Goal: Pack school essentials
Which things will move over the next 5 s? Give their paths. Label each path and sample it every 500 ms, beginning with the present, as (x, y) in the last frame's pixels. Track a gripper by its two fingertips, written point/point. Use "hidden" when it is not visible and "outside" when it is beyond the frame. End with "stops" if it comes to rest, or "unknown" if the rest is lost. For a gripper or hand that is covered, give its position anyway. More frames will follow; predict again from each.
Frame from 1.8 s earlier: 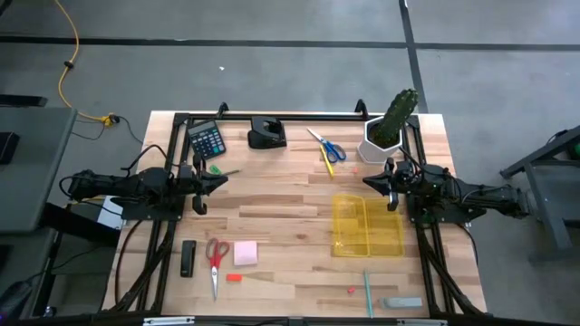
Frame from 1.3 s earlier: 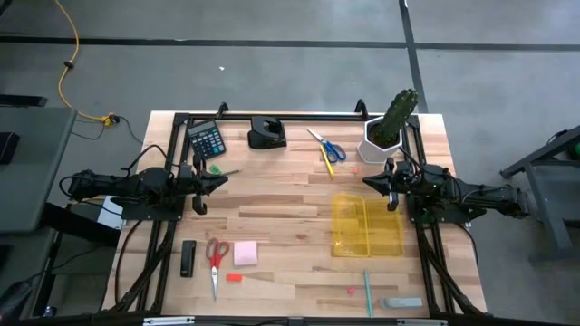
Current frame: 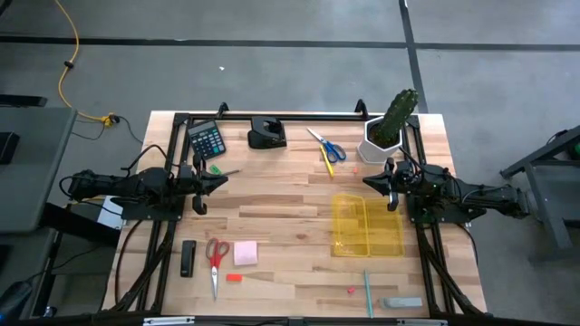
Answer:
robot's left gripper: (228, 180)/(228, 180) (228, 179)/(228, 179) (204, 148)/(204, 148) (235, 155)/(235, 155) (236, 152)/(236, 152) (238, 155)/(238, 155) (241, 163)/(242, 166) (219, 214)/(218, 224) (213, 228)/(212, 239) (213, 232)/(211, 243) (215, 236)/(212, 246)
robot's right gripper: (362, 180)/(362, 180) (362, 180)/(362, 180) (362, 180)/(362, 180) (362, 180)/(362, 180) (388, 148)/(388, 148) (360, 160)/(360, 160) (356, 158)/(356, 158) stops

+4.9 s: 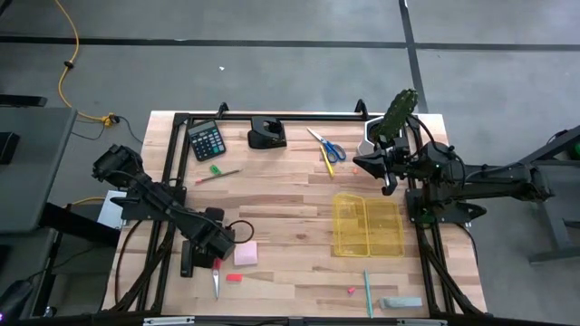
robot's left gripper: (215, 236)/(212, 247) (214, 240)/(214, 242) (216, 241)/(216, 241) (220, 228)/(220, 228) (208, 247)/(208, 247) (208, 243)/(211, 250) (209, 242)/(214, 250) (208, 240)/(214, 247) (209, 238)/(214, 245) (206, 242)/(212, 249) (211, 244)/(211, 245)

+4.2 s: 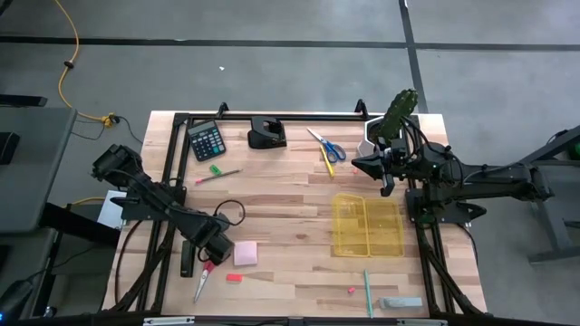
red-handled scissors: (209, 266) (208, 266) (219, 245) (238, 212) (256, 178) (267, 177) (275, 182) (283, 189) (295, 191) (299, 191) (299, 196)
robot's left gripper: (206, 239)/(212, 246) (208, 243)/(211, 248) (211, 242)/(211, 242) (227, 216)/(227, 216) (256, 157)/(256, 157) (272, 156)/(272, 156) (276, 160)/(275, 160) (288, 168)/(288, 168) (300, 169)/(300, 169) (303, 168)/(303, 168) (303, 166)/(303, 170)
robot's right gripper: (350, 162)/(350, 162) (350, 160)/(350, 160) (350, 161)/(350, 161) (350, 160)/(350, 160) (331, 168)/(331, 168) (320, 171)/(320, 171) (316, 180)/(316, 179) (302, 199)/(297, 190) (300, 201)/(294, 194) (300, 201)/(295, 196) (300, 203)/(299, 203)

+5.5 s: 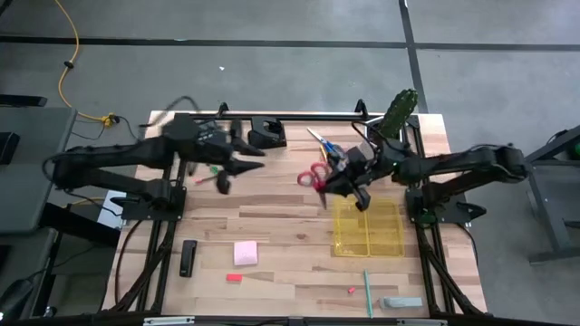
red-handled scissors: (316, 181) (334, 154) (333, 151) (333, 151) (336, 190) (340, 203) (343, 217) (338, 218) (337, 222) stops
robot's left gripper: (265, 155)/(263, 163) (239, 166)/(238, 171) (238, 160)/(238, 165) (238, 159)/(238, 164) stops
robot's right gripper: (317, 188)/(316, 187) (332, 161)/(332, 160) (331, 158)/(331, 157) (330, 159)/(330, 158) (339, 198)/(339, 198) (361, 213)/(361, 213) (344, 224)/(344, 224) (336, 221)/(336, 221) (336, 223)/(340, 222) (336, 208)/(344, 202) (312, 172)/(313, 161)

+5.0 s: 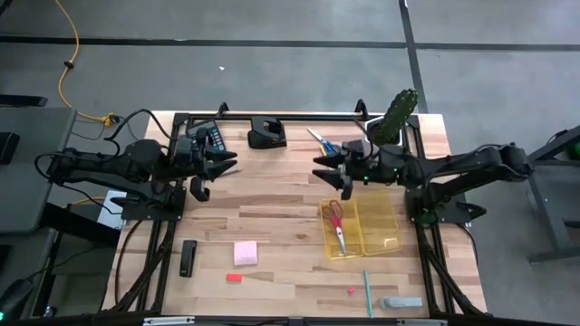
dark pencil with pink eraser: (218, 177) (218, 177) (218, 177) (218, 177) (218, 177) (220, 177) (223, 177) (233, 171) (249, 160) (257, 156) (270, 161)
robot's left gripper: (237, 155)/(237, 160) (237, 155)/(237, 160) (245, 150)/(248, 157) (227, 167)/(232, 176) (222, 174)/(226, 182) (222, 174)/(223, 180) (222, 177)/(222, 178) (246, 160)/(246, 160) (253, 145)/(253, 145) (256, 152)/(256, 152) (273, 158)/(273, 158)
robot's right gripper: (312, 172)/(313, 161) (312, 170)/(313, 159) (312, 170)/(313, 159) (312, 171)/(313, 160) (312, 171)/(313, 161) (312, 171)/(313, 161) (312, 171)/(313, 160) (312, 171)/(313, 160) (312, 171)/(313, 160) (312, 172)/(313, 161) (298, 183)/(299, 171)

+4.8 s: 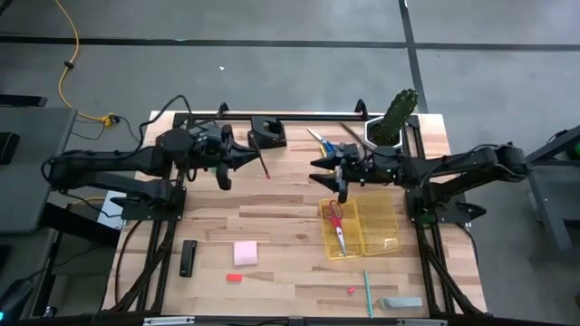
dark pencil with pink eraser: (260, 155) (284, 170) (288, 172) (293, 170) (304, 167) (317, 164) (329, 160) (334, 164) (334, 174) (331, 189) (339, 223)
robot's left gripper: (260, 153)/(260, 153) (289, 168)/(289, 168) (289, 168)/(289, 168) (287, 161)/(287, 165) (253, 148)/(252, 157) (235, 148)/(234, 157) stops
robot's right gripper: (309, 176)/(310, 165) (283, 185)/(284, 173) (283, 181)/(283, 178) (284, 180)/(284, 180) (311, 171)/(311, 170) (326, 166)/(326, 166) (326, 167)/(326, 167) (326, 167)/(326, 167) (325, 169)/(325, 169) (326, 201)/(326, 201) (336, 228)/(336, 228)

